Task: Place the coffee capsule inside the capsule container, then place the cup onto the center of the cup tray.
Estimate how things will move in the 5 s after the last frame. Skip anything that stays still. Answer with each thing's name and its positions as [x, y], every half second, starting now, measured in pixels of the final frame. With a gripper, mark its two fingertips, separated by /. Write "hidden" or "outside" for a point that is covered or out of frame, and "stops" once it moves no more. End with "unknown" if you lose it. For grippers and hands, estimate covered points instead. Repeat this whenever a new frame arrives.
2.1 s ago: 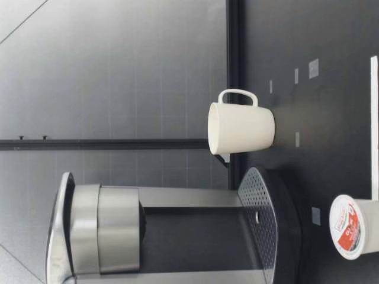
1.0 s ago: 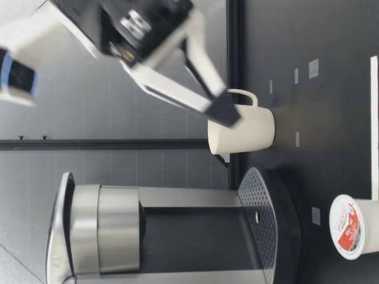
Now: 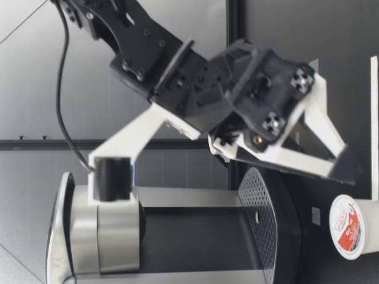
white coffee capsule: [362, 227] [362, 227] [362, 227] [357, 226] [345, 226] [256, 158] [211, 104] [213, 78] [220, 73] stops
right gripper: [359, 179]/[332, 176] [371, 211]/[345, 202] [376, 231]/[352, 217] [370, 242]/[350, 226] [347, 238]/[331, 226] [246, 160]/[236, 153] [196, 99]/[188, 104] [201, 72]/[192, 79] [208, 67]/[198, 75] stops
left gripper: outside outside outside outside outside [62, 241]/[58, 240] [81, 217]/[76, 214] [74, 203]/[69, 201] [80, 202]/[76, 200] [74, 214]/[70, 212] [57, 218]/[53, 216]

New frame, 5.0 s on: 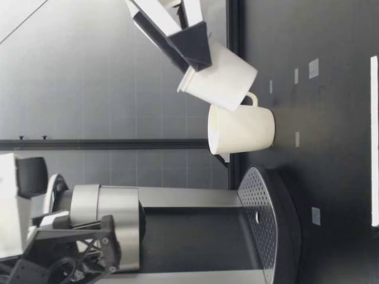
white coffee capsule: [219, 73] [217, 75] [211, 78] [201, 85] [121, 124] [13, 150] [38, 182] [60, 193] [71, 200] [80, 205] [80, 205]
silver coffee machine lid with handle: [69, 230] [53, 231] [43, 234] [28, 238] stops
silver capsule holder: [115, 230] [115, 230] [114, 229] [104, 218] stops
right gripper: [205, 68]/[196, 76] [203, 70]/[194, 78] [194, 74]/[188, 78] [184, 82]/[183, 83] [107, 112]/[111, 110] [0, 151]/[0, 143] [27, 188]/[28, 179] [52, 200]/[52, 190] [67, 212]/[65, 200] [73, 216]/[69, 200] outside
left gripper: [57, 218]/[53, 216] [19, 234]/[15, 232] [0, 238]/[0, 235] [0, 263]/[0, 260] outside outside outside outside outside outside outside

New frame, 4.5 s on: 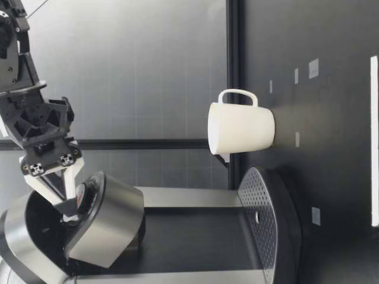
silver coffee machine lid with handle: [28, 238] [28, 238] [28, 238] [31, 237] [46, 233] [54, 231] [61, 231] [67, 230] [73, 230] stops
silver capsule holder: [104, 218] [104, 218] [104, 218] [106, 220] [115, 230] stops
right gripper: [73, 216]/[69, 200] outside outside outside outside outside outside outside [48, 77]/[49, 75] [124, 73]/[118, 75] [179, 81]/[172, 83]
left gripper: outside outside outside outside outside [7, 246]/[4, 244] [10, 248]/[7, 246] [14, 251]/[10, 248] [17, 253]/[13, 249] outside outside

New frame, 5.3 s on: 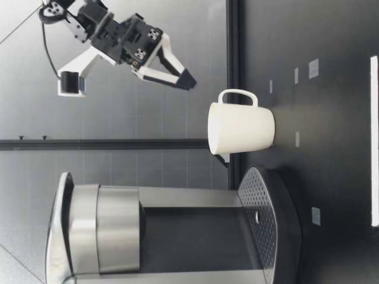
cream mug: [241, 125] [241, 125] [241, 125] [241, 125] [241, 125] [243, 129] [218, 139] [204, 170] [214, 188] [224, 199] [225, 205]
right gripper: [195, 85]/[187, 88] [211, 88]/[202, 91] [229, 95]/[221, 97] [236, 99]/[230, 100] [235, 101]/[232, 101] [237, 104]/[234, 103] [211, 110]/[208, 110] [199, 141]/[196, 140] [208, 160]/[205, 159] [217, 171]/[214, 170] [217, 173]/[214, 172]

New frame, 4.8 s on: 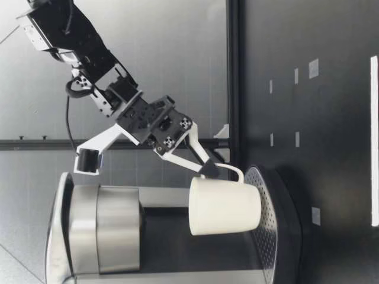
cream mug: [224, 204] [226, 206] [227, 209] stops
right gripper: [217, 175]/[214, 173] [217, 171]/[214, 169] [217, 167]/[214, 164] [217, 163]/[214, 160] [180, 117]/[180, 116] [143, 92]/[145, 90] [132, 89]/[136, 87] [136, 89]/[139, 86] [140, 88]/[144, 85] stops
left gripper: outside outside outside outside outside [13, 251]/[10, 248] [32, 235]/[29, 230] [42, 232]/[39, 227] [48, 228]/[46, 224] [48, 228]/[46, 225] [33, 227]/[29, 222]

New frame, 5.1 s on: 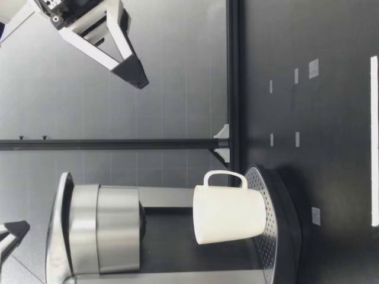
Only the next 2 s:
right gripper: [143, 88]/[146, 84] [143, 88]/[147, 85] [147, 86]/[151, 83] [151, 84]/[155, 81] [154, 83]/[158, 79]
left gripper: [29, 227]/[25, 222] [35, 215]/[31, 210] [43, 214]/[40, 210] [50, 214]/[47, 209] [51, 211]/[48, 207]

